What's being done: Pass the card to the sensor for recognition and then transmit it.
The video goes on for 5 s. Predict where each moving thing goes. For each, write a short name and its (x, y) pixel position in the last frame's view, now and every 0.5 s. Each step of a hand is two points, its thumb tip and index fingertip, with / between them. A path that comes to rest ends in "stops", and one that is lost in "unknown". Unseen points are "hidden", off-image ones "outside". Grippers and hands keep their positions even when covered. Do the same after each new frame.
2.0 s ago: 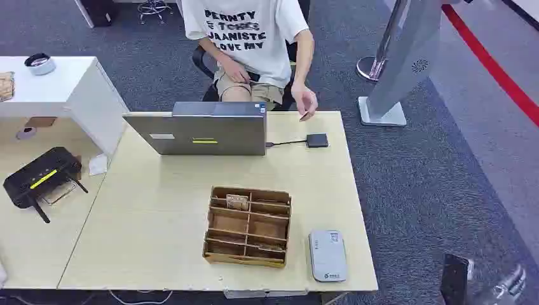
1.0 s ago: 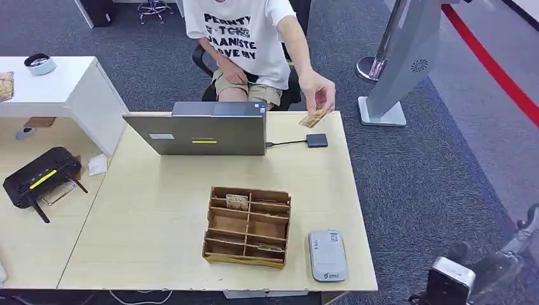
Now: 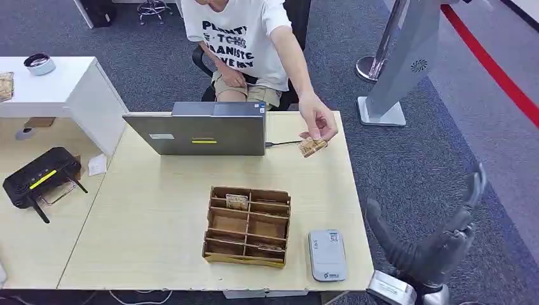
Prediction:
yellow printed card: (312, 146) (315, 146) (319, 147) (320, 149) (321, 149) (322, 149) (323, 148) (323, 148) (323, 146) (324, 145) (335, 144)
robot hand: (371, 201)/(476, 172) (338, 184)/(411, 145) (334, 184)/(404, 144) (334, 184)/(403, 144) (331, 178)/(381, 136) (325, 163)/(329, 118) (325, 159)/(323, 126) (326, 156)/(321, 137) (325, 154)/(322, 140) (324, 151)/(324, 142) (343, 151)/(348, 143)
human hand on the right: (316, 138)/(324, 140) (309, 138)/(324, 139) (313, 136)/(324, 137) (315, 137)/(325, 139) (316, 137)/(326, 139) (317, 137)/(328, 138) (318, 136)/(328, 137) (318, 136)/(329, 135) (297, 116)/(305, 113) (270, 90)/(275, 85) (250, 88)/(254, 92)

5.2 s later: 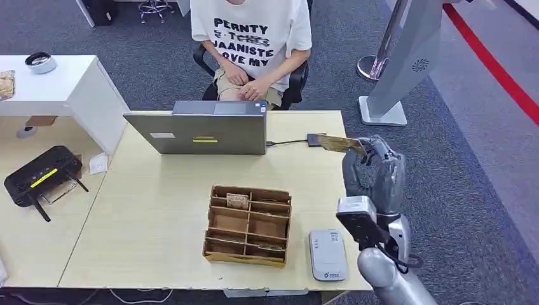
yellow printed card: (340, 144) (369, 164) (349, 191) (342, 218) (334, 242) (327, 250) (323, 252) (323, 253) (323, 253) (324, 252) (328, 251)
robot hand: (351, 151)/(359, 143) (384, 171)/(388, 163) (364, 193)/(370, 185) (354, 218)/(358, 207) (345, 239)/(346, 227) (337, 242)/(338, 231) (332, 243)/(332, 233) (332, 243)/(331, 234) (332, 243)/(331, 235) (334, 243)/(332, 235) (338, 241)/(339, 232)

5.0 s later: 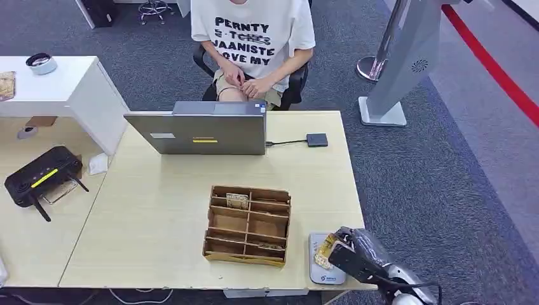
yellow printed card: (328, 251) (337, 202) (354, 183) (350, 144) (345, 87) (338, 76) (318, 71) (280, 77) (243, 83) stops
robot hand: (338, 241)/(339, 232) (350, 206)/(355, 196) (368, 190)/(374, 182) (365, 152)/(367, 143) (358, 94)/(360, 85) (353, 88)/(356, 67) (344, 102)/(350, 73) (331, 145)/(344, 115) (318, 188)/(338, 158) (285, 221)/(281, 215) (269, 230)/(269, 199)
human hand on the right: (243, 86)/(246, 95) (244, 85)/(248, 94) (253, 81)/(255, 88) (275, 81)/(279, 95) (339, 76)/(347, 103) (336, 70)/(348, 82) (318, 69)/(330, 73) (279, 76)/(284, 80) (240, 83)/(238, 88) (242, 82)/(239, 87) (245, 83)/(242, 90)

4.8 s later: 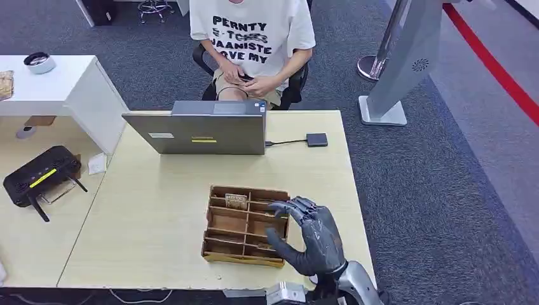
yellow picture card: (269, 215) (269, 215) (269, 215) (269, 215) (269, 215) (269, 215) (269, 215) (275, 217) (280, 218) (282, 217) (309, 182)
wooden compartment organizer: (248, 227) (248, 227) (248, 227) (248, 227) (248, 227) (248, 227) (248, 227) (248, 227) (253, 227) (253, 227) (258, 222)
robot hand: (270, 229)/(269, 206) (268, 232)/(269, 187) (266, 230)/(266, 187) (266, 227)/(262, 193) (265, 224)/(258, 199) (269, 221)/(267, 197) (273, 222)/(270, 198) (280, 222)/(279, 211) (282, 222)/(280, 212) (285, 220)/(283, 211) (314, 201)/(311, 186)
human hand on the right: (243, 83)/(241, 88) (247, 83)/(244, 91) (247, 81)/(243, 90) (247, 79)/(241, 87) (247, 76)/(239, 84) stops

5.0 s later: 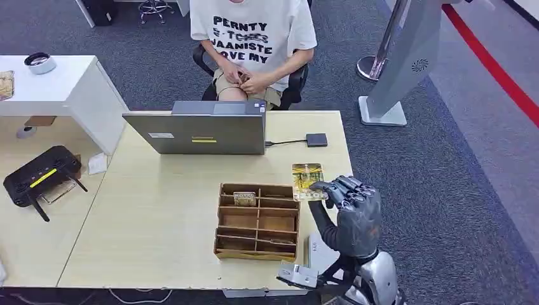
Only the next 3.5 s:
yellow picture card: (309, 182) (313, 159) (318, 136) hidden hidden hidden (238, 80) (239, 79)
robot hand: (314, 201)/(311, 186) (318, 177)/(315, 163) (322, 154)/(319, 141) (316, 126)/(313, 113) (310, 98)/(306, 85) (315, 95)/(317, 75) (336, 129)/(355, 91) (358, 192)/(335, 146)
human hand on the right: (247, 74)/(241, 87) (247, 72)/(242, 86) (248, 71)/(243, 85) (267, 70)/(268, 77) (287, 69)/(293, 69) (286, 72)/(293, 70) (253, 78)/(253, 85) (239, 82)/(239, 91)

